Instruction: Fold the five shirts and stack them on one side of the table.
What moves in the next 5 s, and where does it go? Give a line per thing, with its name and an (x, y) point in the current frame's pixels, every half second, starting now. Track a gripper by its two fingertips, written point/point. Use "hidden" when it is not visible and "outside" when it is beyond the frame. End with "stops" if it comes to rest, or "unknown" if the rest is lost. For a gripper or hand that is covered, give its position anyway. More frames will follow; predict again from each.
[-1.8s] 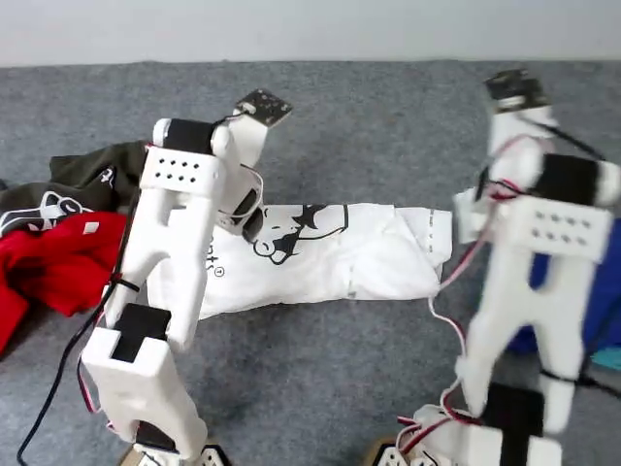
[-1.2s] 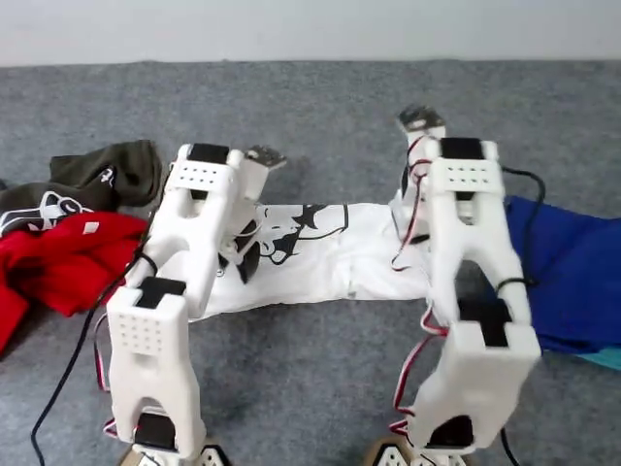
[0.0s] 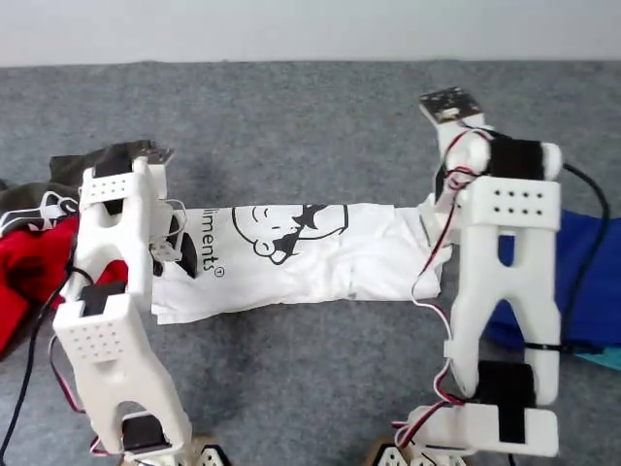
white printed shirt: (299, 257) (299, 258) (302, 258) (322, 255) (349, 255) (367, 253) (370, 251) (372, 248) stops
left gripper: (193, 278)/(158, 277) (188, 275)/(173, 273) (191, 275)/(182, 274) (226, 249)/(217, 247) (298, 254)/(290, 250) (349, 245)/(340, 239) (347, 234)/(335, 228) (345, 224)/(330, 216) (343, 214)/(325, 205) (338, 205)/(322, 198) (333, 196)/(319, 190)
right gripper: (439, 249)/(454, 249) (470, 247)/(483, 249) (488, 258)/(501, 261) (505, 262)/(517, 266) (524, 266)/(536, 270) (524, 267)/(535, 271) (522, 270)/(534, 274) (521, 273)/(533, 277) (518, 277)/(529, 281) (505, 286)/(517, 289) (493, 294)/(505, 297)

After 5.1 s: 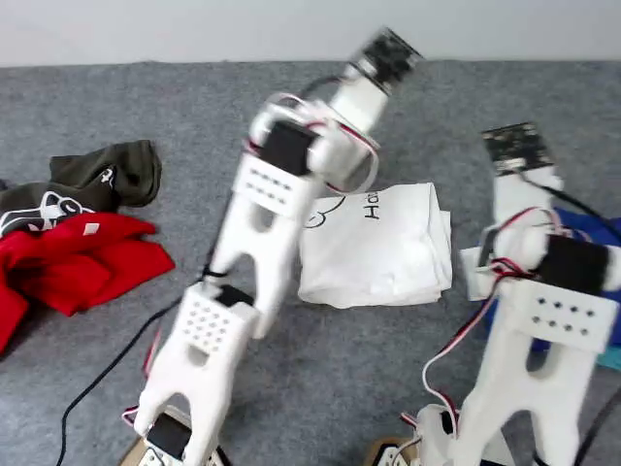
white printed shirt: (375, 249) (375, 249) (378, 254) (386, 260) (381, 257) (376, 255) (371, 256) (367, 257) stops
left gripper: (332, 194)/(318, 188) (157, 194)/(144, 192) (35, 231)/(23, 235) (33, 233)/(21, 237) (20, 238)/(10, 243) (10, 243)/(1, 248) stops
right gripper: (490, 296)/(503, 299) (412, 282)/(429, 278) (402, 295)/(423, 289) (405, 291)/(425, 286) (367, 271)/(385, 265) (332, 258)/(348, 250) (311, 274)/(326, 265) (290, 289)/(304, 279) (331, 281)/(348, 271) (389, 267)/(408, 257) (407, 274)/(425, 265)

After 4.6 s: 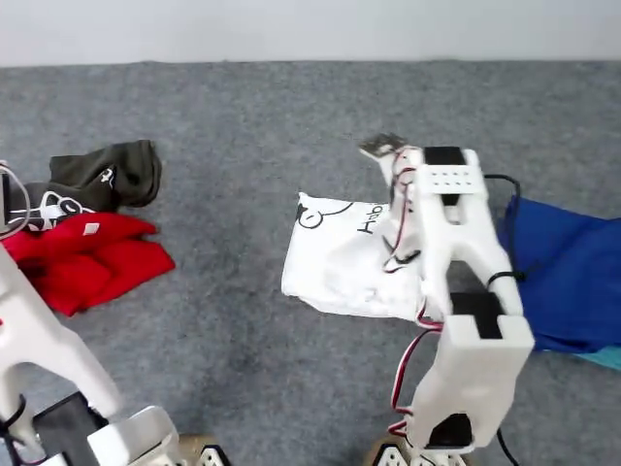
white printed shirt: (367, 259) (369, 261) (372, 263) (375, 265) (375, 265) (375, 265) (380, 265) (386, 266) (415, 249) (408, 231) (408, 231)
right gripper: (401, 264)/(420, 254) (409, 277)/(426, 268) (417, 290)/(432, 282) (425, 303)/(438, 296) (417, 260)/(437, 259) (398, 268)/(427, 268) (399, 275)/(426, 271) (408, 281)/(427, 270) (449, 244)/(459, 234) (440, 219)/(458, 209) (408, 212)/(437, 214)

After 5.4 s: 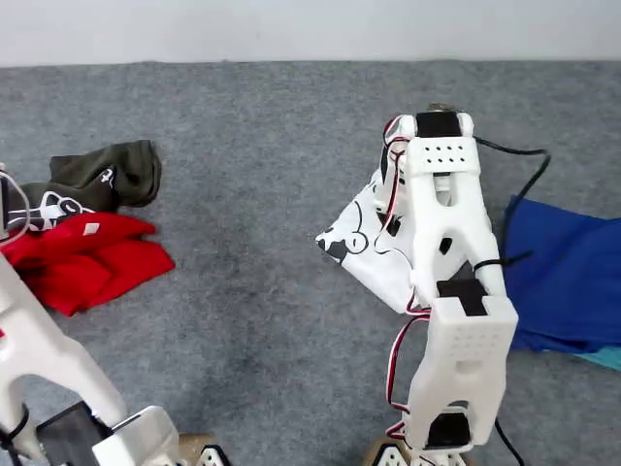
white printed shirt: (408, 231) (408, 231) (410, 229) (415, 225) (469, 213) (515, 219) (532, 244) (548, 268) (556, 276) stops
left gripper: (6, 249)/(0, 253) (6, 249)/(0, 253) (6, 249)/(0, 253) (6, 249)/(0, 253) (6, 249)/(0, 253) (6, 249)/(0, 253) (6, 249)/(0, 253) (6, 249)/(0, 253) (6, 249)/(0, 253) (6, 249)/(0, 253) (33, 264)/(17, 269)
right gripper: (391, 235)/(436, 238) (399, 228)/(425, 237) (401, 232)/(417, 237) (410, 225)/(424, 228) (470, 206)/(482, 210) (523, 210)/(534, 215) (546, 231)/(557, 236) (569, 252)/(579, 257) (578, 260)/(589, 266) (578, 258)/(591, 266) (557, 279)/(573, 286)

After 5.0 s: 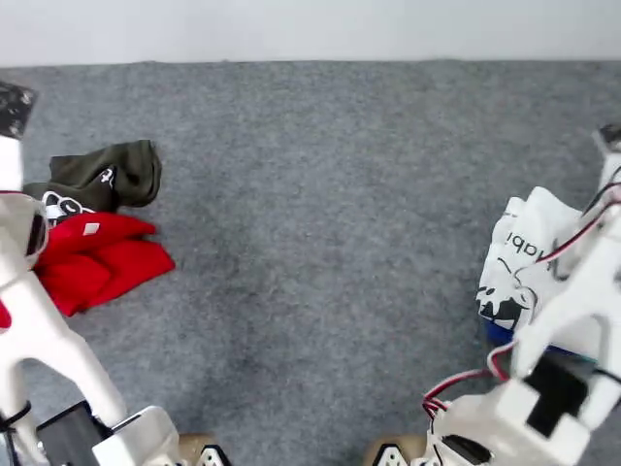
red shirt: (66, 269) (66, 269) (67, 268) (78, 250) (130, 249) (204, 268) (278, 287) (286, 290) (281, 289) (275, 283) (276, 279)
left gripper: (33, 264)/(17, 269) (25, 275)/(5, 283) (24, 268)/(11, 273) (26, 233)/(17, 237) (66, 234)/(55, 236) (130, 265)/(118, 265) (194, 297)/(181, 293) (144, 308)/(127, 307) (68, 318)/(52, 320) (28, 332)/(14, 336) (21, 335)/(8, 340)
right gripper: (557, 279)/(573, 286) (500, 336)/(516, 339) (488, 346)/(505, 349) (488, 346)/(505, 349) (475, 343)/(491, 345) (453, 338)/(469, 338) (430, 334)/(446, 331) (397, 335)/(414, 328) (355, 338)/(373, 327) (351, 311)/(364, 303) (354, 294)/(366, 288)

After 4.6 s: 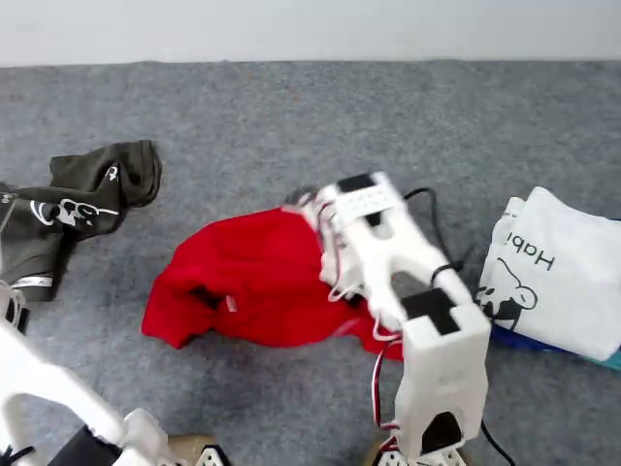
red shirt: (274, 282) (277, 279) (280, 276) (281, 274) (281, 274) (280, 266) stops
left gripper: (21, 335)/(8, 340) (21, 335)/(8, 340) (21, 335)/(8, 340) (23, 333)/(9, 338) (25, 331)/(12, 336) (25, 331)/(12, 336) (25, 331)/(12, 336) (25, 331)/(12, 336) (25, 331)/(12, 336) (29, 331)/(15, 335) (33, 330)/(19, 334)
right gripper: (352, 304)/(364, 297) (354, 292)/(366, 286) (355, 280)/(369, 274) (335, 283)/(349, 277) (300, 297)/(315, 288) (264, 252)/(276, 245) (253, 281)/(266, 272) (245, 308)/(260, 299) (250, 329)/(267, 321) (266, 316)/(282, 308) (284, 298)/(298, 289)

